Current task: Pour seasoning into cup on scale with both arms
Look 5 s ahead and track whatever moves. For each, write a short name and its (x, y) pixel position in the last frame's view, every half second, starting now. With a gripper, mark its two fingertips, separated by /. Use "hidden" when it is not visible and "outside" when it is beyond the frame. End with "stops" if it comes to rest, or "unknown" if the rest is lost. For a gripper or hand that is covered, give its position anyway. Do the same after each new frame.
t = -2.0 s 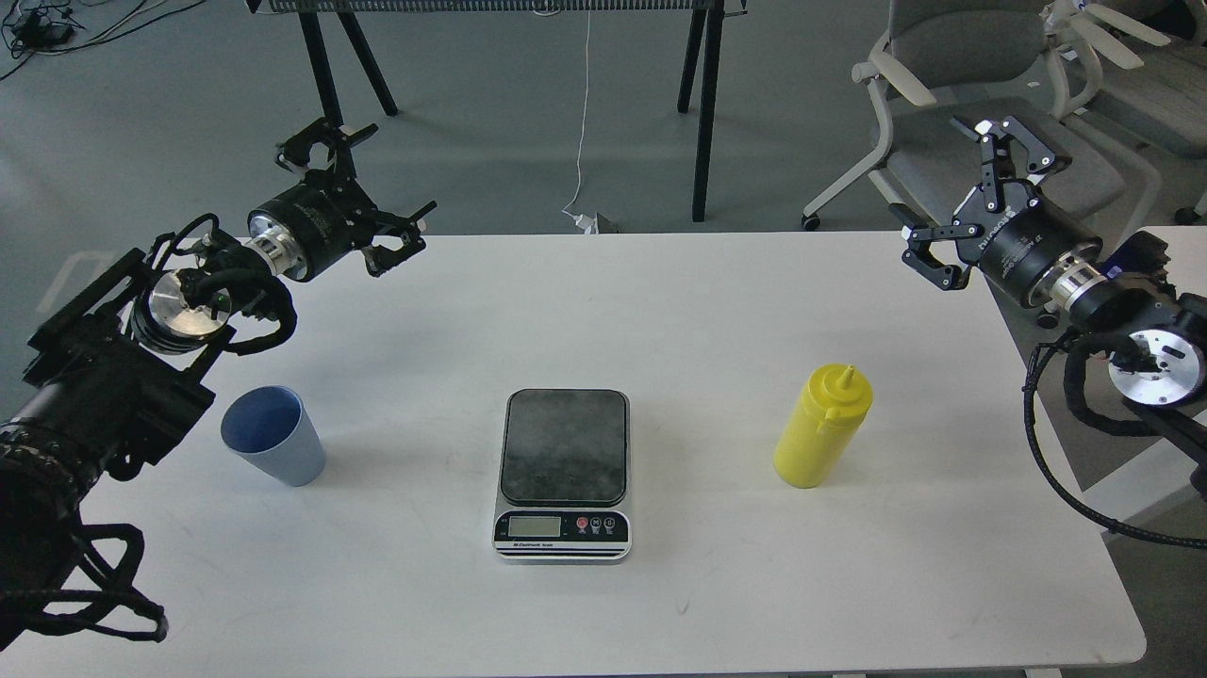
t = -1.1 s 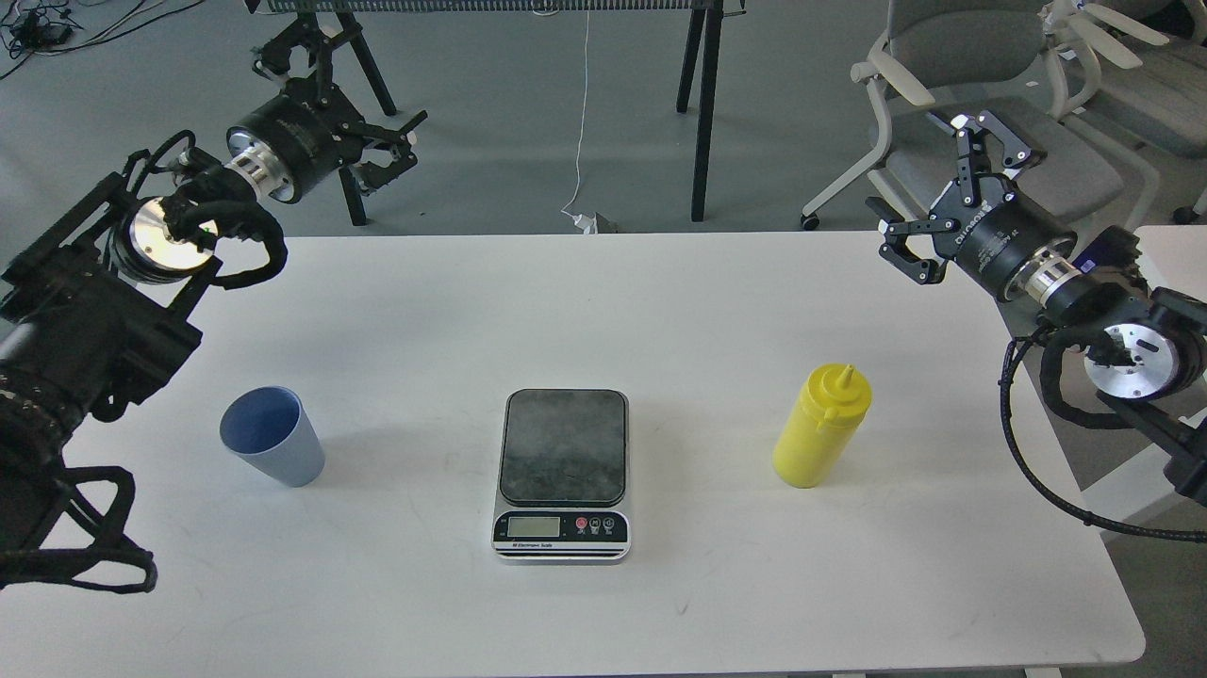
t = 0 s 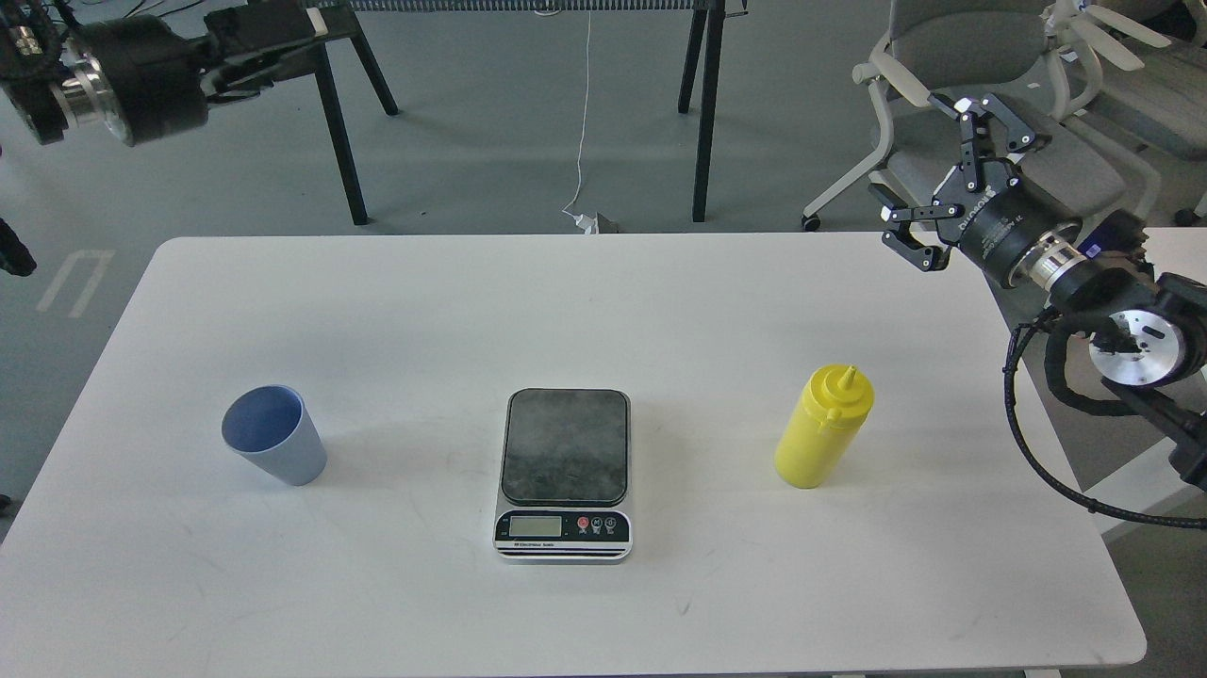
robot's left gripper: (345, 11)/(311, 51) outside/(289, 42) (317, 6)/(284, 50) (321, 285)/(263, 238) (279, 340)/(236, 275) (278, 395)/(241, 329) (270, 428)/(235, 363) (283, 425)/(249, 364) (287, 422)/(258, 371) (282, 423)/(263, 389) (276, 417)/(269, 404)
robot's right gripper: (936, 96)/(879, 178) (934, 96)/(876, 178) (930, 100)/(874, 181) (931, 104)/(874, 185) (930, 109)/(874, 189) (931, 116)/(875, 195) (930, 120)/(875, 199) (920, 124)/(866, 203) (922, 127)/(868, 205) stops

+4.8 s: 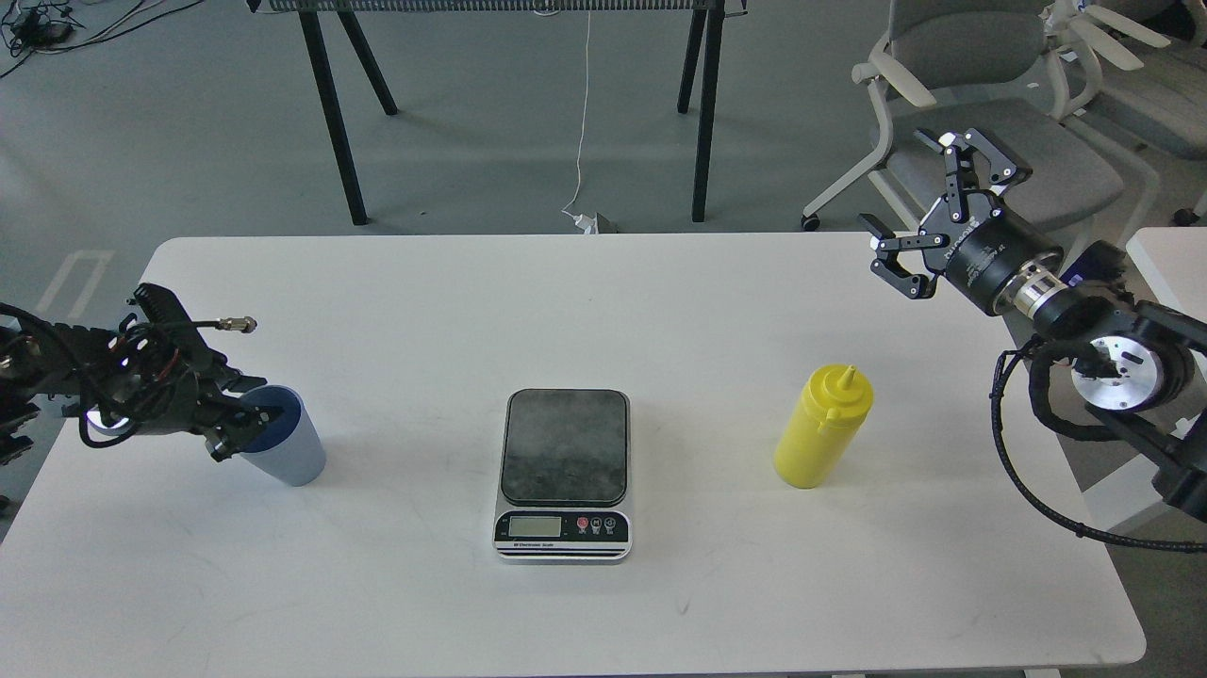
blue plastic cup: (275, 435) (281, 431) (283, 422) (283, 395) (348, 347) (471, 353) (529, 407) (552, 431) (570, 429) (582, 420) (576, 418)
robot's left gripper: (280, 419)/(268, 397) (274, 412)/(271, 408) (274, 404)/(273, 402) (275, 382)/(275, 381) (335, 316)/(334, 315) (478, 327)/(477, 324) (538, 402)/(537, 399) (556, 408)/(556, 404) (573, 401)/(572, 394) (581, 420)/(569, 383) (640, 346)/(598, 295)
robot's right gripper: (923, 132)/(869, 209) (923, 137)/(869, 214) (924, 138)/(871, 215) (918, 138)/(865, 215) (935, 75)/(874, 156) outside/(900, 41) outside/(876, 87) outside/(899, 23) outside/(894, 39) outside/(888, 54) outside/(889, 55)

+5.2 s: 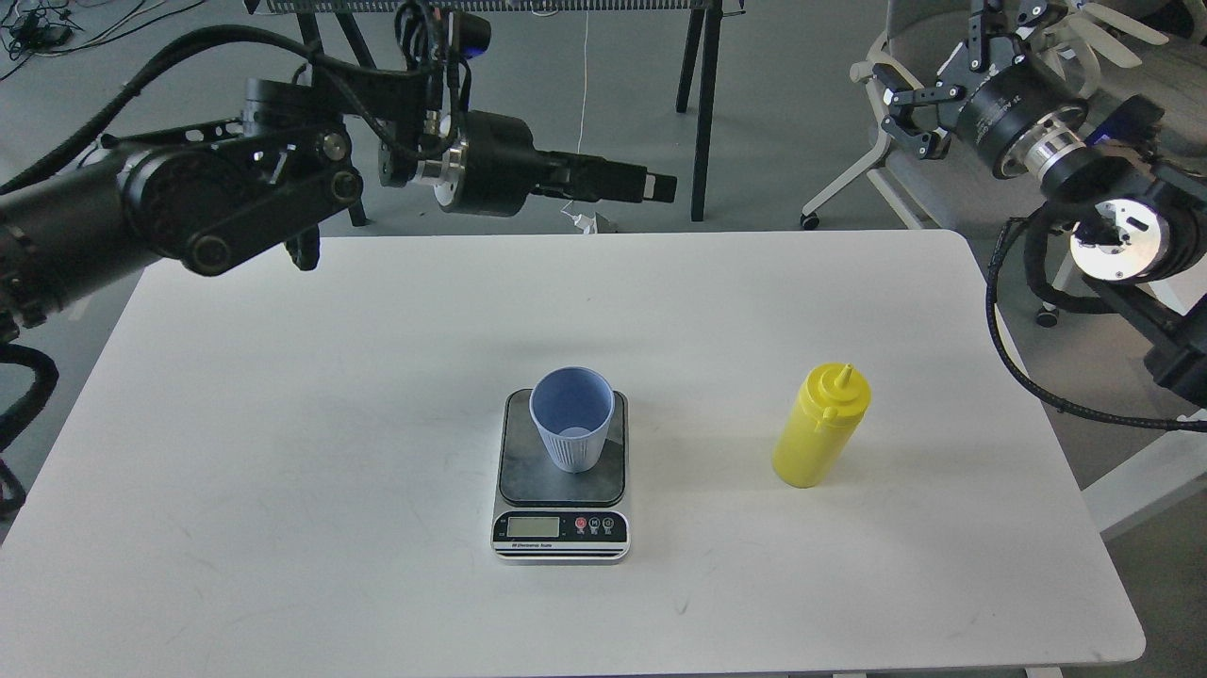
robot's left gripper: (674, 201)/(618, 190) outside/(298, 40) (231, 50)/(246, 128) (297, 42)/(312, 120) (310, 59)/(324, 135) (309, 78)/(322, 152) (312, 82)/(324, 156) (310, 105)/(321, 177) (311, 121)/(322, 192) (311, 134)/(322, 204) (311, 156)/(321, 225)
robot's right gripper: outside/(886, 57) outside/(857, 87) outside outside/(1152, 326) (1048, 406)/(966, 447) (936, 435)/(863, 473) (888, 440)/(818, 480) (862, 428)/(793, 469) (869, 401)/(799, 441) (858, 384)/(788, 422) (802, 389)/(796, 393)

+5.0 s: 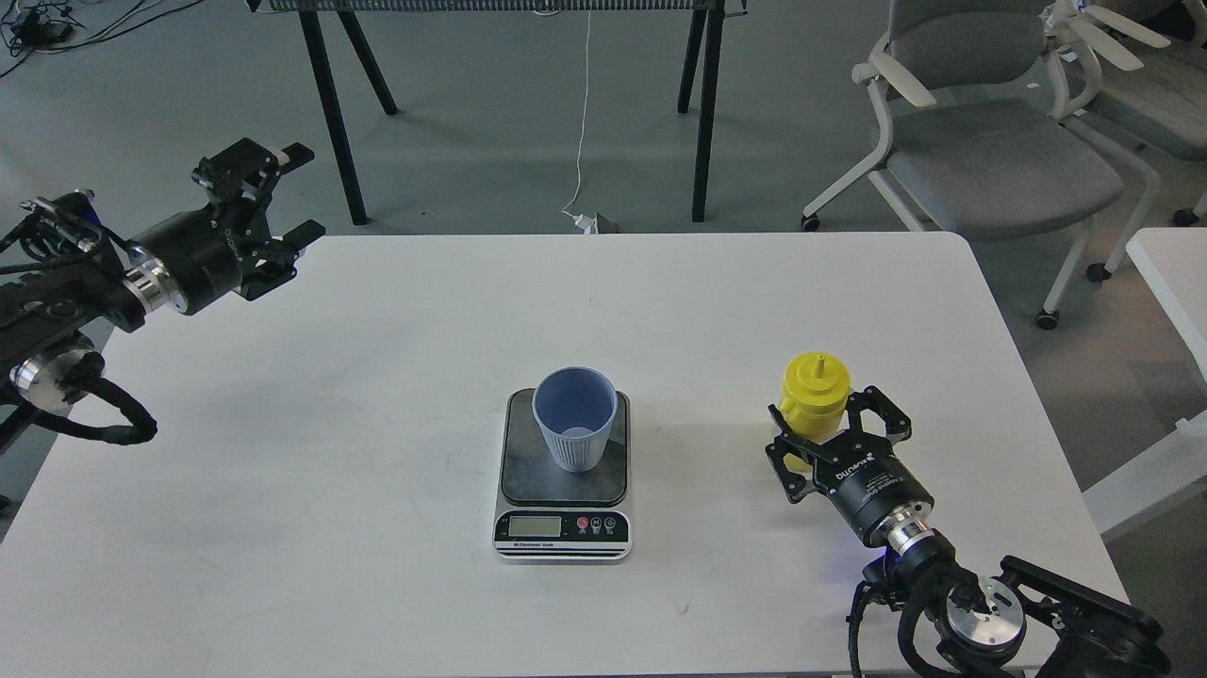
yellow squeeze bottle: (811, 411) (808, 234) (710, 126) (582, 218) (575, 212) (612, 145) (729, 236) (847, 327) (869, 384) (834, 414) (841, 447)
robot's left gripper: (311, 156)/(321, 225) (310, 158)/(320, 227) (323, 161)/(333, 229) (324, 160)/(334, 228) (324, 164)/(334, 232) (317, 166)/(327, 234) (321, 169)/(331, 236) (322, 179)/(331, 245) stops
robot's right gripper: (802, 388)/(795, 392) (859, 149)/(852, 154) (633, 110)/(635, 117) (559, 224)/(565, 226) (546, 238)/(552, 238) (608, 61)/(609, 69) outside/(950, 5) (890, 307)/(882, 309) (848, 366)/(840, 369) (838, 384)/(805, 396) (861, 420)/(789, 444)

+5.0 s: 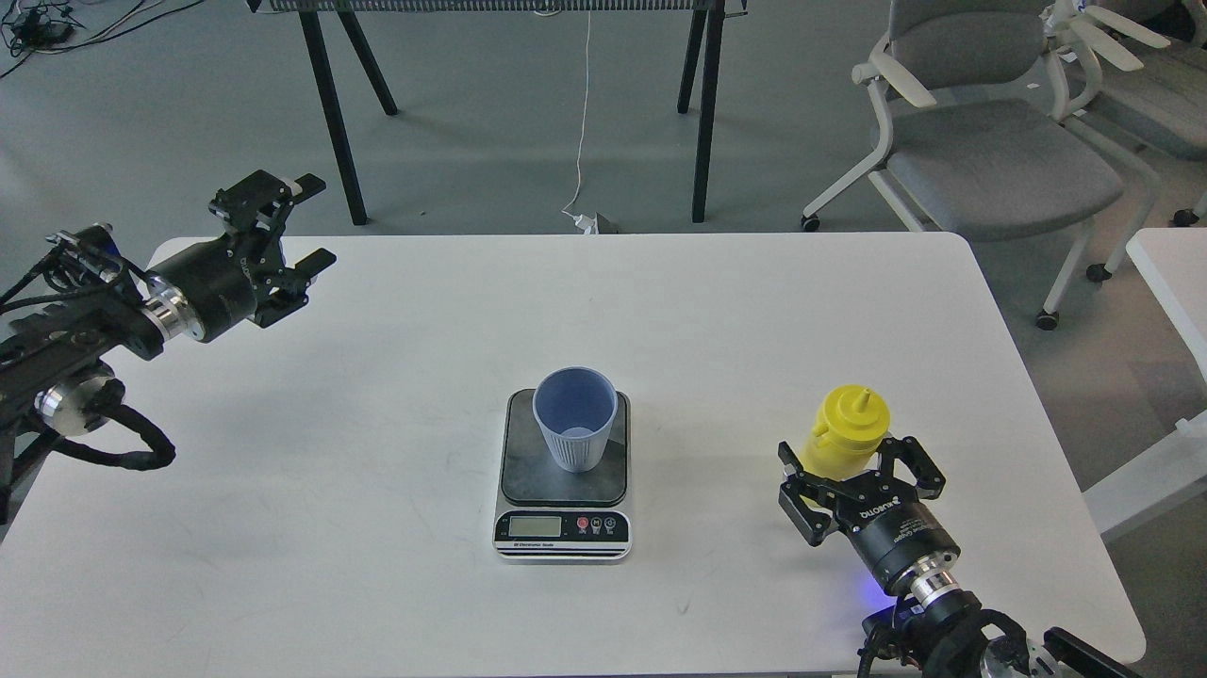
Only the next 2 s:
robot's right gripper: (862, 418)/(789, 443) (880, 445)/(805, 473) (941, 476)/(861, 505) (1154, 407)/(1050, 442) (1092, 83)/(990, 141)

